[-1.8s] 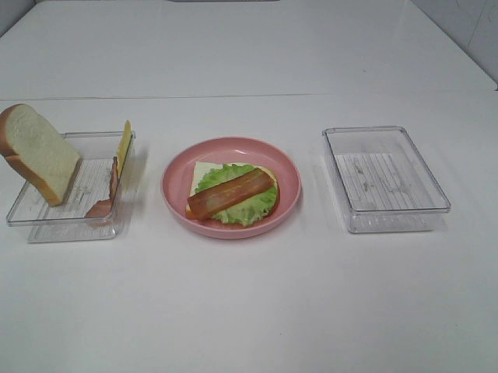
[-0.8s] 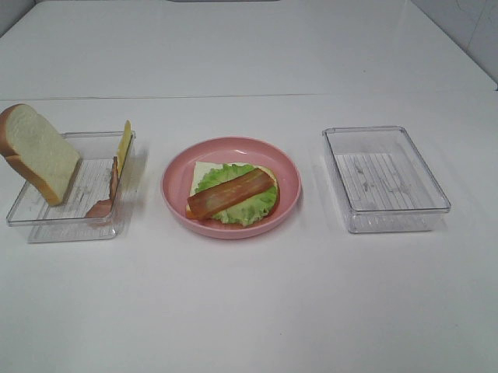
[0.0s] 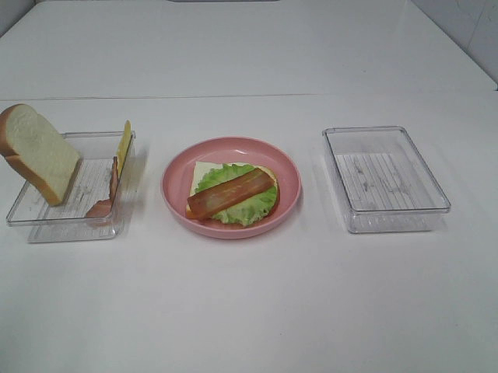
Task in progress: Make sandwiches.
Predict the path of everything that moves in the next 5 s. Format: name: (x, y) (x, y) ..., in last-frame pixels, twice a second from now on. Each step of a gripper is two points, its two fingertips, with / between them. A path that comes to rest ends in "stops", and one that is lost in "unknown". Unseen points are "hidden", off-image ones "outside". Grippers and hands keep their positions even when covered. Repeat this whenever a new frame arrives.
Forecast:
bacon strip: (108, 194) (108, 194) (108, 194) (108, 194) (108, 194) (107, 194) (106, 194) (109, 172) (150, 113) (237, 111) (284, 141)
black robot gripper: outside outside (33, 163)/(124, 160) (45, 170)/(132, 168) (66, 182)/(146, 180) (83, 185)/(132, 184) (100, 188)/(119, 187) (107, 160)/(114, 160) (141, 93)/(147, 92) (229, 94)/(235, 92) (277, 123)/(282, 119)

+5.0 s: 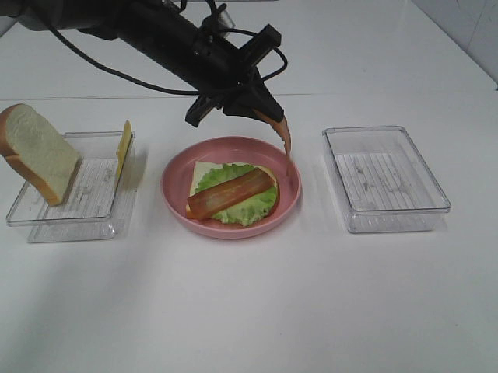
bacon strip: (284, 141) (269, 164) (241, 181) (229, 179) (223, 182) stops
black robot gripper: (277, 123)/(282, 119) (260, 148)/(266, 145) (218, 170)/(224, 169) (200, 172)/(222, 169) (177, 160)/(228, 152) (137, 125)/(209, 115) (89, 107)/(166, 98) (62, 141)/(138, 131) (67, 144)/(137, 138) (70, 147)/(137, 143) (70, 154)/(136, 151)

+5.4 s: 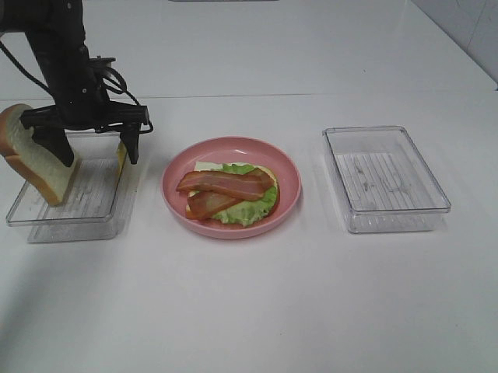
yellow cheese slice: (123, 152) (122, 152) (121, 152) (121, 152) (124, 137) (149, 97) (194, 70) (229, 101) (239, 152) (242, 164) (239, 168)
black robot gripper: (69, 166)/(134, 164) (87, 162)/(132, 160) (105, 159)/(129, 157) (117, 156)/(128, 155) (123, 137)/(129, 137) (146, 92)/(151, 91) (191, 65)/(196, 62) (226, 95)/(231, 90) (236, 147)/(241, 141) (238, 162)/(242, 156) (233, 168)/(238, 162)

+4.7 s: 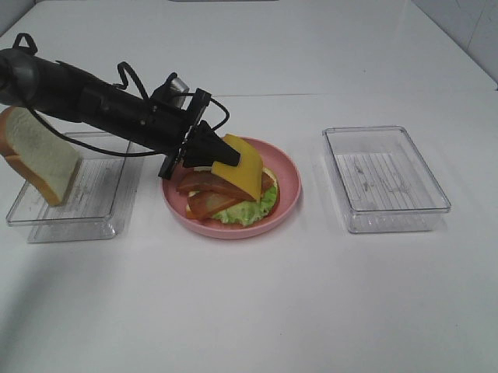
yellow cheese slice: (240, 166) (238, 171) (235, 177) (229, 180) (223, 183) stops
white bread slice: (39, 154) (39, 154) (39, 154) (39, 154) (39, 154) (39, 154) (39, 154) (39, 154) (38, 150) (36, 135) (43, 76)
black robot gripper: (235, 166)/(240, 159) (229, 171)/(238, 163) (213, 171)/(235, 158) (166, 131)/(204, 116) (120, 90)/(174, 73) (54, 83)/(100, 70) (0, 95)/(16, 86) (2, 135)/(16, 126) (11, 140)/(42, 133) (21, 128)/(41, 121) (26, 76)/(40, 68)

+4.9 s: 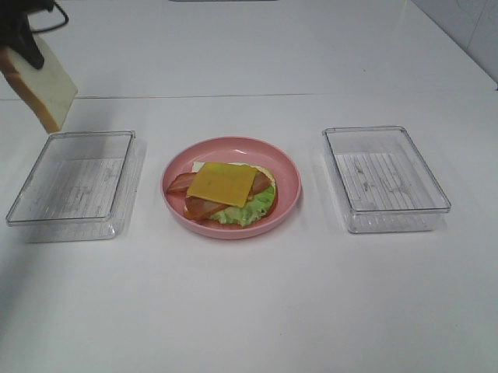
white bread slice: (38, 81) (72, 44) (112, 43) (161, 97) (205, 143) (216, 147) (229, 167) (226, 169) (223, 172) (219, 175) (218, 176)
black robot gripper: (26, 76)/(40, 68) outside outside outside (190, 148)/(201, 131) (203, 152)/(214, 135) (215, 171)/(226, 152) (208, 178)/(232, 144) (201, 184)/(237, 136) (171, 171)/(208, 127) (119, 129)/(167, 93)

